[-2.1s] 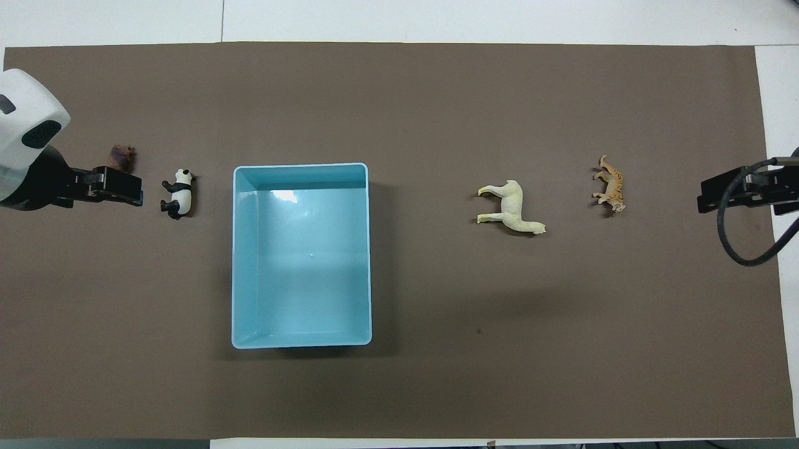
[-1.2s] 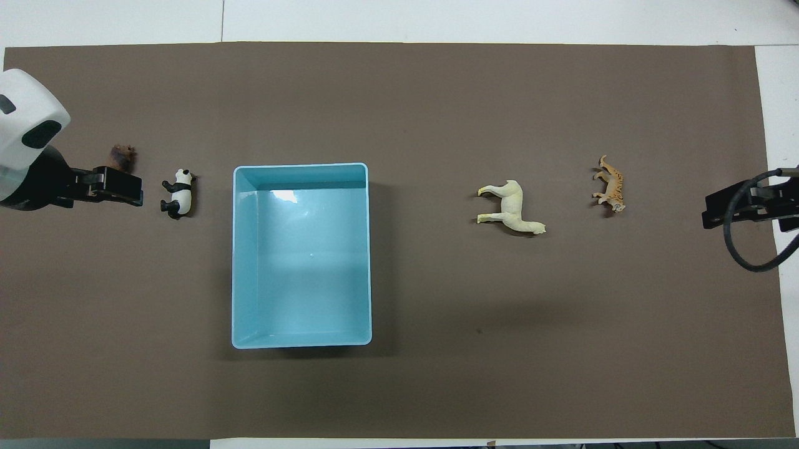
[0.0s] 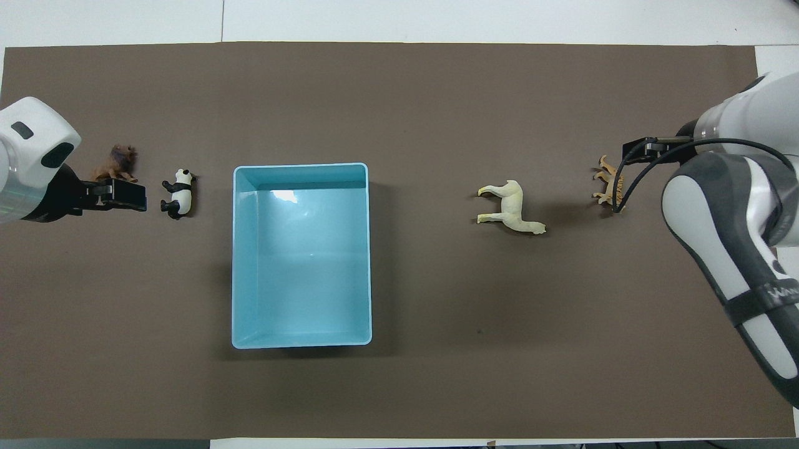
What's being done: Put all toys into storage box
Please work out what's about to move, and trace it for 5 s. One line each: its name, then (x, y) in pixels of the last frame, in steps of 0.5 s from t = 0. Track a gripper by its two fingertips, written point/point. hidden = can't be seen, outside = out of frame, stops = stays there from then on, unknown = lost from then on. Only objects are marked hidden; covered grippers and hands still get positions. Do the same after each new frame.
toy panda: (178, 195) (178, 195) (178, 195) (178, 195) (178, 194) (170, 190) (163, 180) (230, 208) (305, 264) (331, 279) (337, 277)
orange toy tiger: (611, 186) (611, 186) (611, 186) (611, 186) (611, 185) (610, 183) (610, 177) (618, 161) (601, 157) (524, 171) (361, 220)
robot's left gripper: (139, 203)/(80, 207) (177, 202)/(130, 208) (189, 199)/(146, 204) (195, 195)/(152, 200) (195, 195)/(158, 199) (189, 196)/(175, 198) (175, 182)/(160, 184) (259, 207)/(242, 213) (293, 237)/(251, 252) (177, 194)/(123, 202) (116, 167)/(64, 169)
robot's right gripper: (675, 160)/(624, 158) (643, 163)/(596, 163) (634, 178)/(589, 178) (629, 178)/(586, 178) (625, 182)/(587, 181) (618, 182)/(593, 182) (617, 176)/(592, 176) (629, 156)/(601, 156) (619, 154)/(589, 156) (535, 166)/(501, 163) (375, 223)/(339, 221)

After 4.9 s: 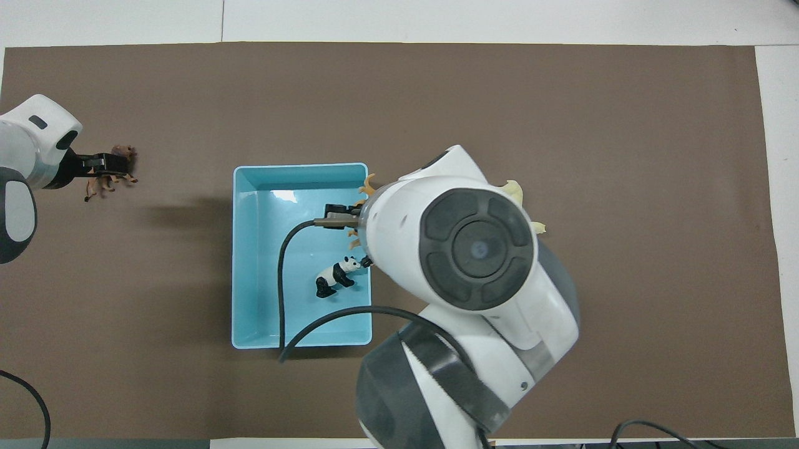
orange toy tiger: (370, 215) (307, 257) (316, 244) (317, 235) stops
brown toy lion: (112, 170) (112, 170) (112, 170) (112, 170) (111, 175) (115, 181) (191, 214) (258, 247) (277, 266) stops
cream toy horse: (511, 208) (511, 208) (511, 208) (511, 208) (511, 208) (511, 208) (511, 208) (512, 207) (514, 206) (516, 199) (401, 204)
robot's left gripper: (119, 168)/(66, 173) (122, 163)/(72, 158) (136, 161)/(90, 155) (138, 164)/(93, 159) (128, 163)/(106, 162) (124, 162)/(100, 164) (194, 198)/(168, 208) (309, 245)/(289, 257) (280, 226)/(234, 248) (161, 231)/(100, 234) (140, 231)/(78, 232)
robot's right gripper: (391, 217)/(355, 213) (320, 262)/(288, 262) (336, 255)/(293, 250) (406, 196)/(353, 184) (510, 171)/(461, 167) (540, 197)/(495, 200) (533, 204)/(490, 210) (532, 203)/(490, 209) (523, 202)/(504, 205) (524, 196)/(505, 199) (429, 194)/(406, 194)

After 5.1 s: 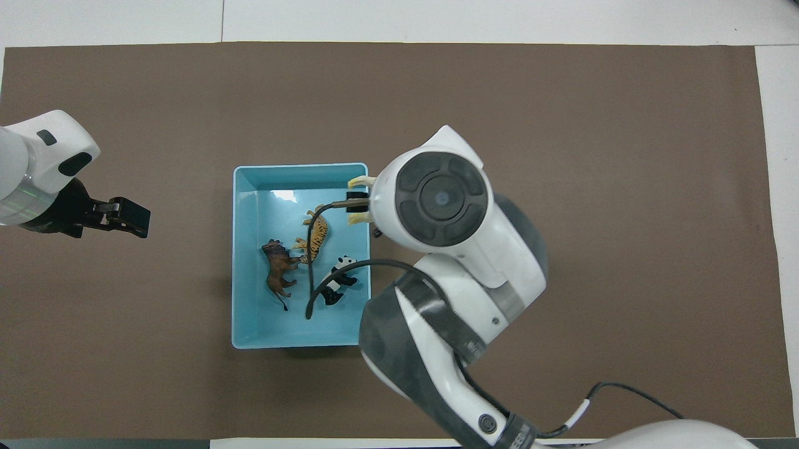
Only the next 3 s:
cream toy horse: (385, 205) (313, 252) (315, 265) stops
robot's left gripper: (140, 229)/(78, 230) (135, 223)/(72, 224) (135, 222)/(73, 222) (136, 218)/(73, 219) (136, 216)/(73, 216) stops
robot's right gripper: (404, 201)/(380, 201) (320, 251)/(297, 251) (343, 259)/(293, 250) (496, 164)/(439, 157) (666, 128)/(605, 135) (727, 185)/(657, 190) (771, 212)/(699, 217)

